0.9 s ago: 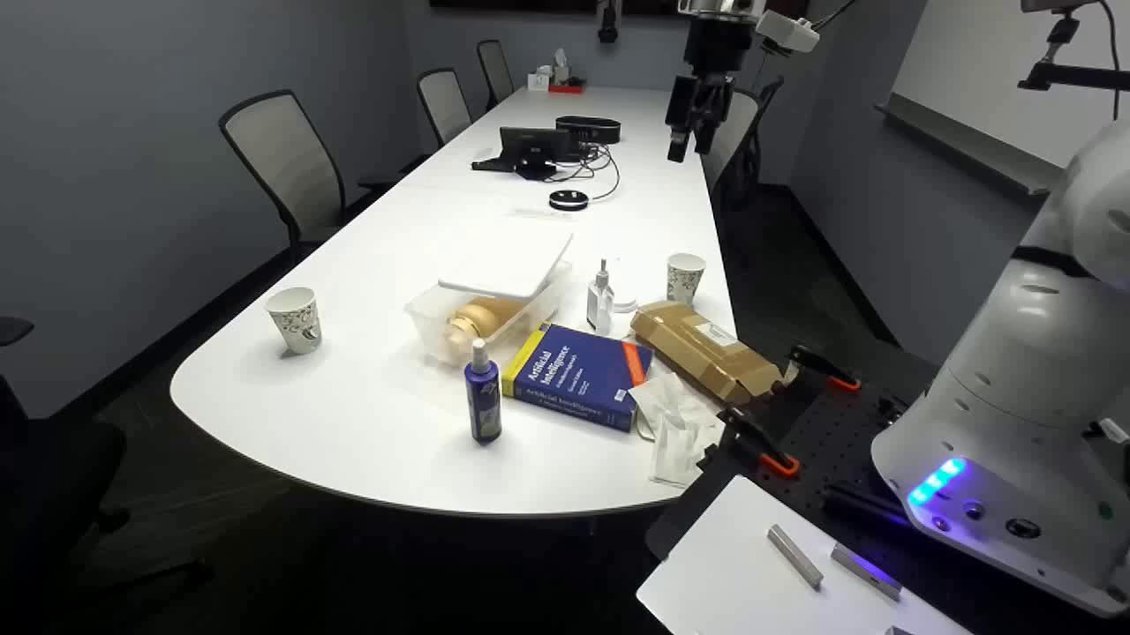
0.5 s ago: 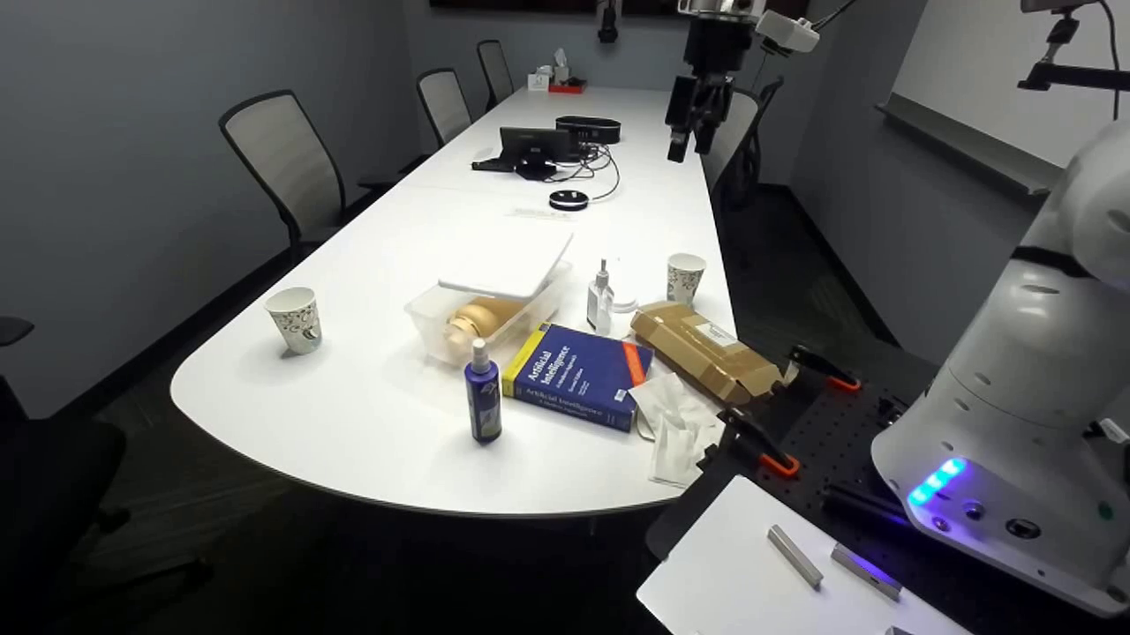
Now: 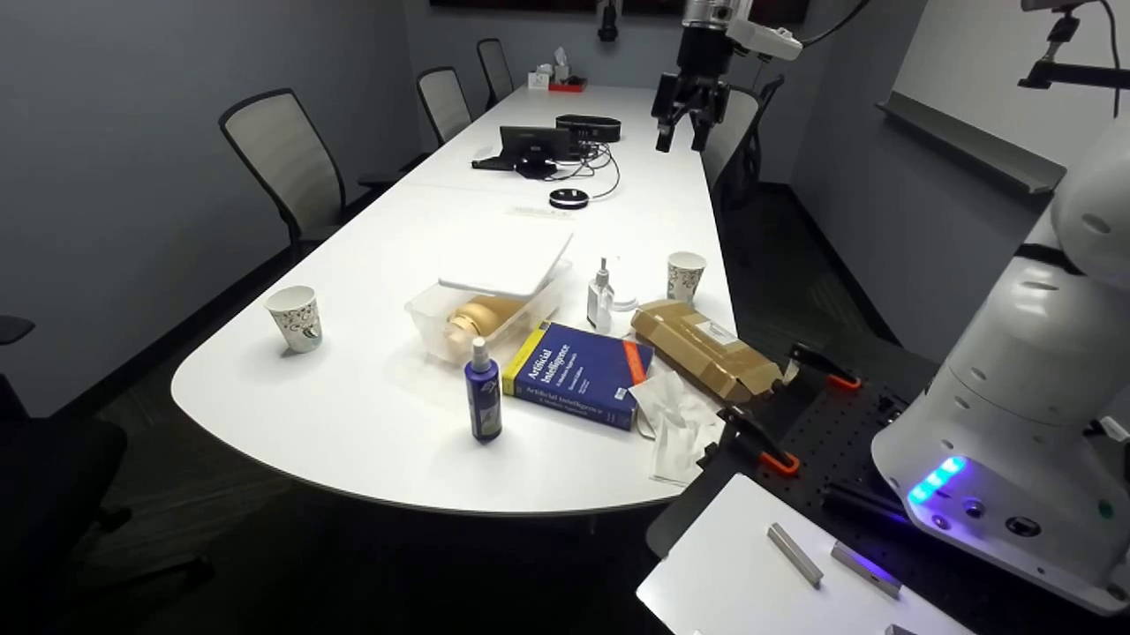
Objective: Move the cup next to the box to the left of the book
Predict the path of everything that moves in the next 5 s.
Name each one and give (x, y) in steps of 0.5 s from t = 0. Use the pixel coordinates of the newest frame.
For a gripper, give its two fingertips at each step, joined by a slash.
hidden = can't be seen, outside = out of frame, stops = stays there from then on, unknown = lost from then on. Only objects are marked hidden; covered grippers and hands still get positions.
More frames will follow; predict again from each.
patterned paper cup: (683, 279) (683, 279) (683, 279) (683, 279) (683, 279) (679, 281) (673, 266) (661, 230) (643, 221) (616, 253) (590, 285)
gripper: (694, 152)/(663, 152) (686, 181)/(651, 180) (682, 234)/(647, 230) (682, 268)/(646, 264) (686, 286)/(652, 282) (672, 284)/(660, 282) (660, 261)/(659, 261) (654, 211)/(653, 211) (624, 212)/(622, 212) (581, 251)/(580, 251) (564, 291)/(563, 291)

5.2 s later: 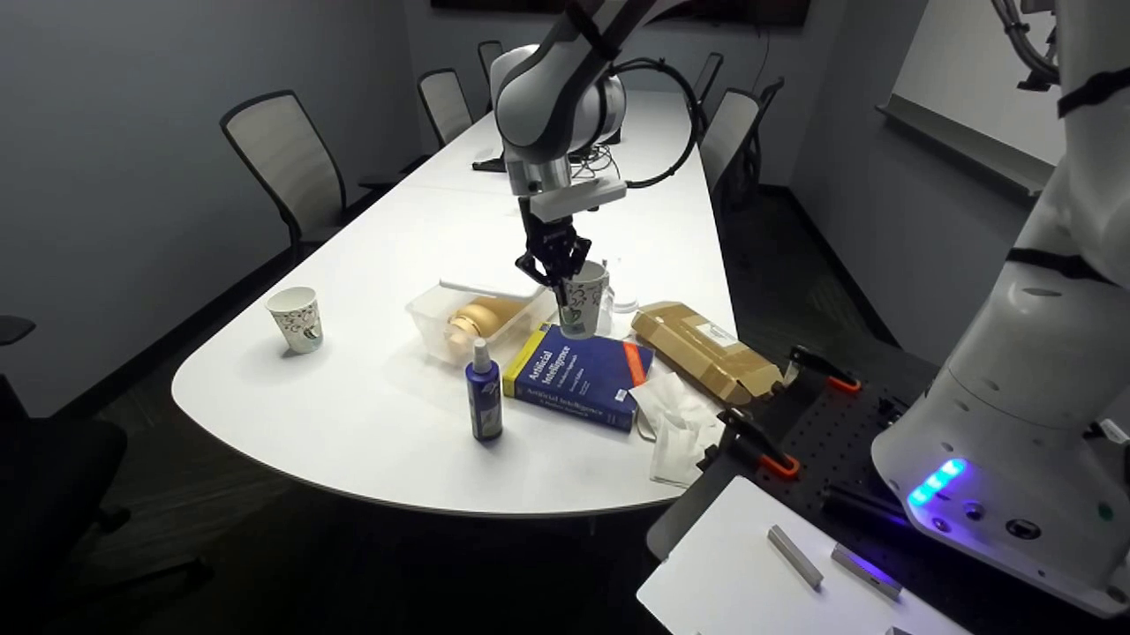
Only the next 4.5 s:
patterned paper cup: (579, 298) (581, 321) (583, 343) (586, 373) (585, 398) (582, 407) stops
gripper: (563, 302)/(562, 303) (556, 328)/(555, 329) (558, 332)/(557, 332) (571, 383)/(570, 383) (566, 410)/(565, 411) (568, 417)/(567, 418) (565, 423)/(562, 426) (564, 410)/(538, 434) (571, 364)/(529, 402) (596, 297)/(548, 323)

